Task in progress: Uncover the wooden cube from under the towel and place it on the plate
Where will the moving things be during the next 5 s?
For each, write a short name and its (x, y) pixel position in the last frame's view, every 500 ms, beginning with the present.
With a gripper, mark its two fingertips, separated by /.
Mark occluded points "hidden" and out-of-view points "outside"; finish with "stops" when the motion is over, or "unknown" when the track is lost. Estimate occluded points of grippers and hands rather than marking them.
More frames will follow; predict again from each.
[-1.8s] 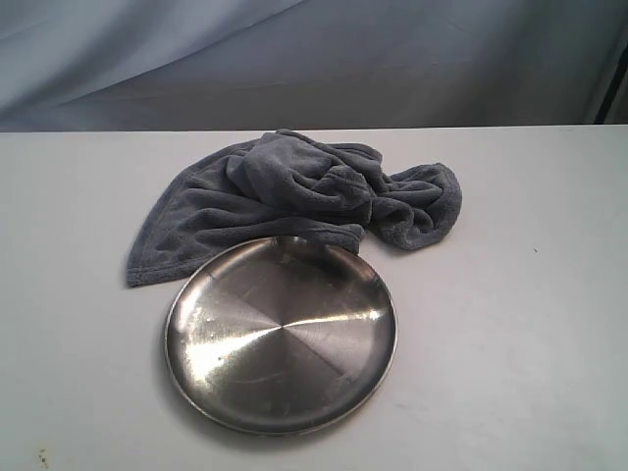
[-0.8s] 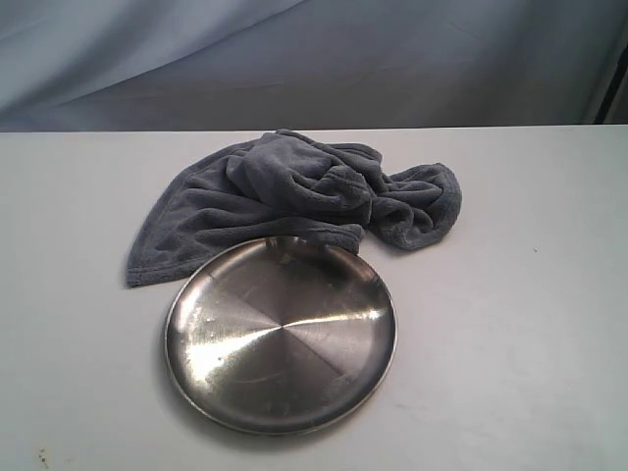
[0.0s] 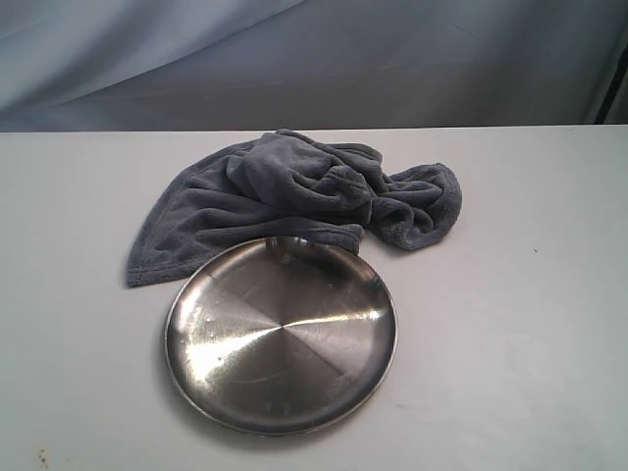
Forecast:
grey towel: (290, 203) (290, 203) (290, 203) (290, 203) (290, 203) (290, 203) (290, 203) (290, 203) (293, 202) (302, 197) (316, 190)
robot's left gripper: outside (107, 198)/(107, 199) (280, 209)/(280, 209) (323, 241)/(324, 241) (335, 235)/(369, 237) (286, 191)/(325, 197) (192, 177)/(230, 171) (182, 210)/(231, 204) (189, 235)/(234, 230) (212, 232)/(217, 231) (227, 135)/(232, 135)

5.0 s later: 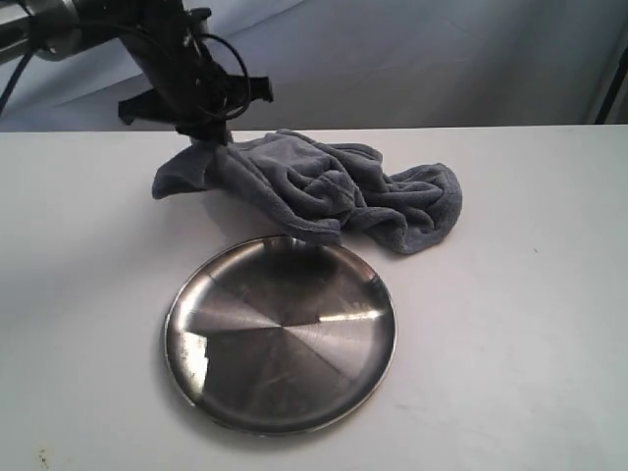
grey towel: (316, 190) (383, 179) (436, 196) (456, 232) stops
robot's left gripper: (227, 135)/(232, 135) (409, 12)/(415, 11) (542, 114)/(549, 115) (571, 241)/(586, 247) (524, 240)/(611, 275) (389, 129)/(472, 162) (275, 128)/(349, 127) (265, 156)/(337, 156) (274, 174)/(344, 177) (278, 188)/(345, 192) (279, 187)/(346, 190)

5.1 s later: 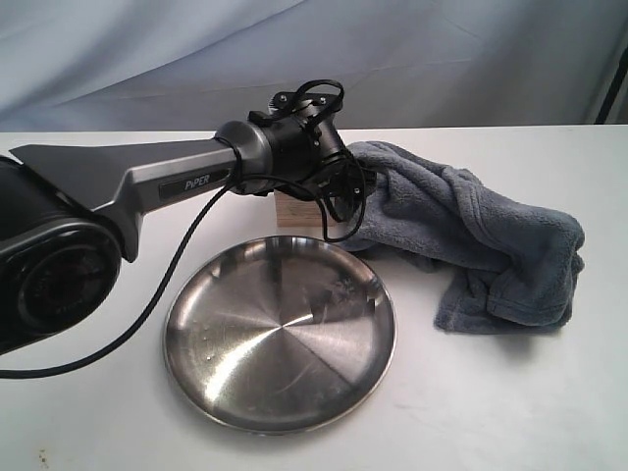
wooden cube: (304, 187) (304, 187) (304, 187) (291, 171) (282, 164) (288, 197) (294, 231) (312, 282) (322, 297) (303, 295) (294, 295)
robot's left gripper: (279, 187)/(346, 190) (274, 188)/(340, 190) (280, 191)/(337, 192) (269, 168)/(329, 169) (246, 149)/(310, 153) (252, 163)/(318, 181) (262, 220)/(338, 226) (276, 275)/(346, 305) (287, 276)/(355, 312) (270, 275)/(329, 307) (265, 273)/(319, 313)

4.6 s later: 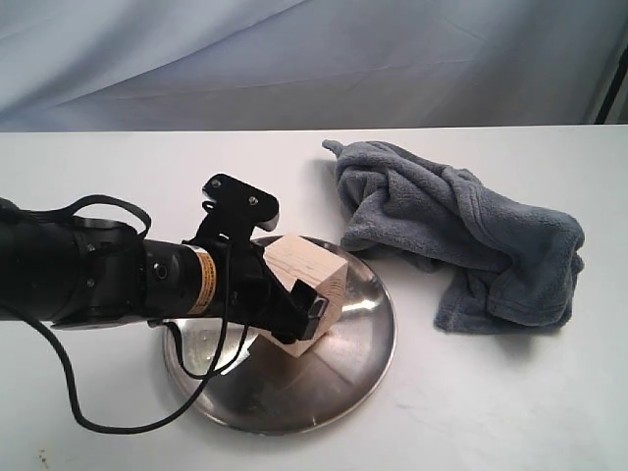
robot's left gripper: (268, 274)/(326, 308) (264, 278)/(319, 318) (266, 288)/(319, 328) (271, 285)/(332, 331) (272, 231)/(341, 279) (266, 178)/(342, 225) (168, 243)/(169, 244) outside outside outside outside

